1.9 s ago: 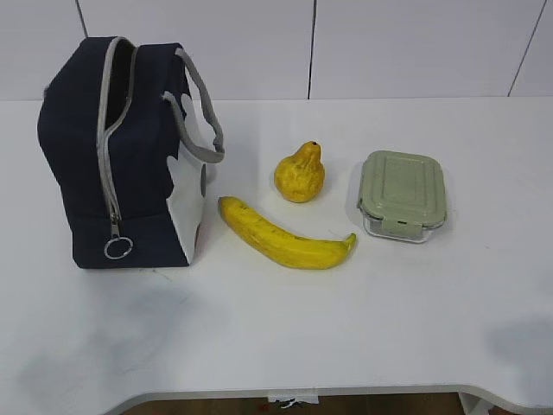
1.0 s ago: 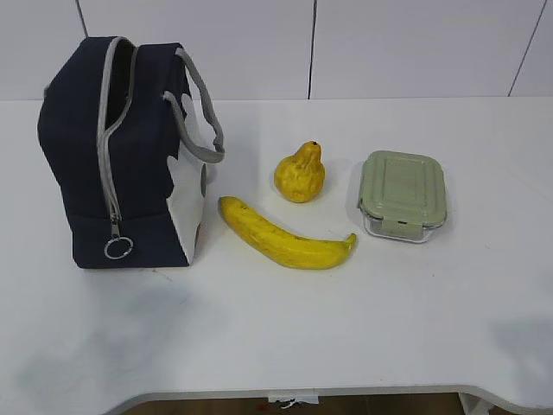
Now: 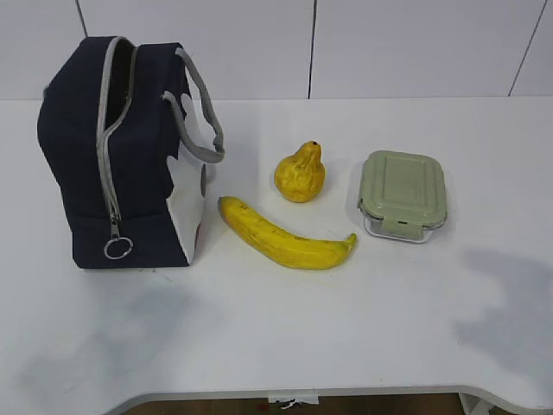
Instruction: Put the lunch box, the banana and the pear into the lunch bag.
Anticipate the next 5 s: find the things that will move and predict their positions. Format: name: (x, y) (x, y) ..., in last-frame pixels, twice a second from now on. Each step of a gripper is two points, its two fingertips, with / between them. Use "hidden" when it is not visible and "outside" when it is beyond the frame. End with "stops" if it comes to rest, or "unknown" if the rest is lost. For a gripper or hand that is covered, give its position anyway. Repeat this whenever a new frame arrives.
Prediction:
robot's right gripper: outside outside outside outside (534, 157)/(548, 177) (512, 191)/(524, 211) (508, 166)/(525, 199) (490, 170)/(504, 202) (442, 180)/(455, 211) (425, 175)/(436, 205) (413, 176)/(425, 205)

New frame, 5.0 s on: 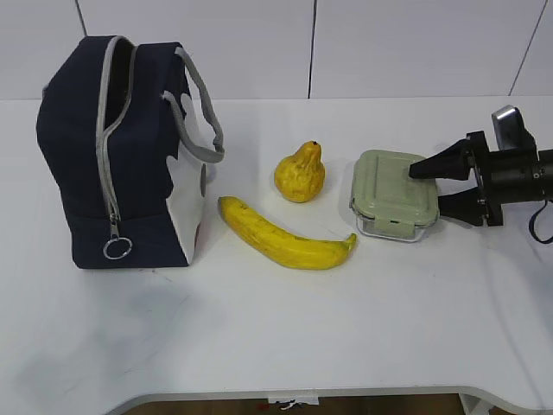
green-lidded lunch box: (395, 195) (395, 195) (395, 195) (394, 195) (394, 195) (404, 183) (411, 156) (383, 99) (303, 40) (242, 30) (214, 59)
robot's left gripper: outside outside outside outside outside outside outside outside (8, 104)/(44, 98) (51, 109)/(52, 109) (65, 107)/(65, 107)
robot's right gripper: (413, 176)/(425, 205) (414, 183)/(425, 208) (414, 185)/(425, 209) (415, 187)/(424, 206) (415, 187)/(423, 205) (418, 189)/(428, 206) (439, 147)/(451, 164) (405, 95)/(417, 114) (332, 15)/(347, 35) (247, 4)/(266, 28) (198, 27)/(218, 51)

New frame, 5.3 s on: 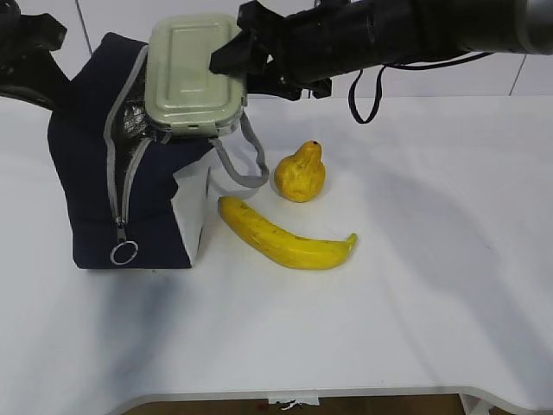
navy lunch bag: (135, 156) (138, 155) (139, 155) (141, 158) (146, 162) (153, 168) (154, 171) (151, 169) (147, 169) stops
green-lidded lunch box: (195, 78) (182, 68) (173, 98) (163, 128) (157, 155) (157, 175) (157, 186) (156, 192) (154, 195) stops
robot's left gripper: (71, 104)/(72, 104) (79, 95)/(80, 95) (91, 87)/(91, 87) (97, 91)/(97, 91) (97, 99)/(97, 99) (102, 120)/(102, 120) (106, 128)/(106, 128) stops
robot's right gripper: (217, 63)/(238, 79) (204, 43)/(225, 63) (190, 75)/(211, 93) (183, 114)/(205, 126) (172, 147)/(195, 154) (169, 166)/(191, 172) (172, 159)/(203, 165) (174, 137)/(211, 140) (205, 104)/(244, 105) (270, 160)/(304, 149) (275, 216)/(305, 200)

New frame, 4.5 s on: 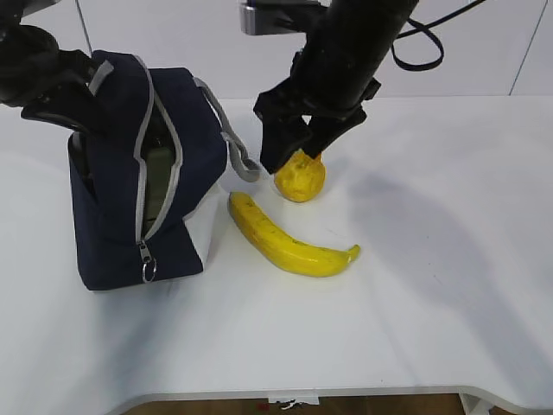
yellow banana: (289, 242) (289, 242) (289, 242) (289, 243) (294, 245) (307, 228) (314, 164) (260, 102) (170, 82) (161, 139) (155, 144)
robot's left gripper: (103, 129)/(104, 129) (103, 129)/(103, 129) (102, 129)/(103, 129) (102, 130)/(102, 130) (101, 130)/(102, 130) (101, 130)/(102, 130) (101, 139)/(102, 139) (104, 129)/(104, 129) (106, 112)/(106, 112) (104, 106)/(104, 106) (103, 99)/(103, 99)
robot's right gripper: (271, 163)/(305, 151) (275, 217)/(304, 202) (258, 247)/(287, 231) (268, 260)/(291, 245) (274, 261)/(291, 251) (283, 251)/(301, 242) (289, 184)/(310, 176) (230, 84)/(256, 85) (139, 56)/(163, 69) (148, 137)/(169, 145) (138, 141)/(178, 151)

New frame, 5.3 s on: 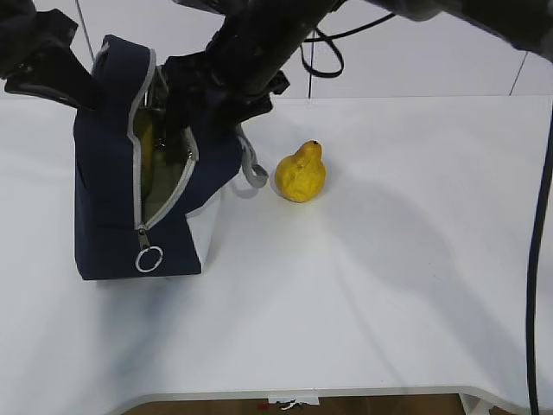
navy lunch bag: (149, 160) (143, 163) (140, 164) (140, 164) (140, 164) (139, 165) (133, 168) (133, 168) (143, 163) stops
green-lidded lunch box: (155, 195) (149, 195) (146, 197) (146, 197) (146, 197) (146, 197) (140, 199) (139, 200) (149, 196) stops
yellow banana: (152, 147) (143, 155) (140, 159) (140, 159) (140, 159) (139, 159) (135, 161) (135, 161) (143, 158) stops
yellow pear: (300, 174) (300, 174) (300, 174) (300, 174) (300, 174) (298, 174) (300, 117) (199, 47) (152, 101) (161, 105) (162, 120)
robot's left gripper: (97, 102)/(97, 102) (90, 108)/(90, 107) (89, 112)/(89, 112) (89, 114)/(89, 114) (89, 114)/(89, 114) (89, 114)/(89, 114) (80, 119)/(81, 119) (76, 121)/(76, 121) (95, 110)/(95, 110) (94, 106)/(94, 106) (94, 106)/(94, 106)
robot's right gripper: (172, 128)/(213, 127) (253, 110)/(294, 99) (303, 121)/(341, 116) (292, 156)/(327, 154) (294, 161)/(326, 160) (299, 163)/(317, 162) (302, 111)/(321, 110) (215, 21)/(235, 30) (172, 75)/(191, 83) (168, 83)/(189, 91) (169, 88)/(208, 97)

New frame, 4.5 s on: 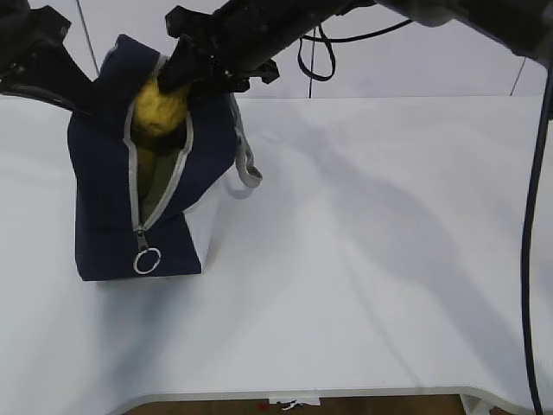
navy lunch bag: (146, 161) (146, 161) (146, 161) (150, 160) (171, 153) (228, 152) (277, 156) (279, 160) (280, 163) (282, 165) (283, 167)
green-lidded lunch box: (153, 195) (153, 195) (153, 195) (157, 194) (174, 190) hidden hidden hidden hidden hidden hidden
yellow pear: (161, 105) (162, 120) (163, 135) (168, 147) (185, 144) (237, 131) (282, 121) (283, 123) hidden hidden hidden
robot's left gripper: (94, 105)/(94, 105) (94, 106)/(94, 106) (93, 106)/(93, 106) (92, 107)/(92, 107) (97, 114)/(97, 113) (181, 90)/(181, 90) (236, 103)/(236, 103) (228, 106)/(243, 97) (179, 124)/(196, 115) (81, 159)/(104, 160) (40, 138)/(65, 145)
robot's right gripper: (168, 84)/(189, 92) (167, 88)/(206, 98) (212, 99)/(250, 99) (204, 121)/(242, 122) (228, 124)/(229, 124) (292, 63)/(292, 63) (317, 83)/(317, 83) (297, 86)/(332, 80) (295, 16)/(338, 18) (349, 51)/(396, 53) (348, 82)/(394, 78)

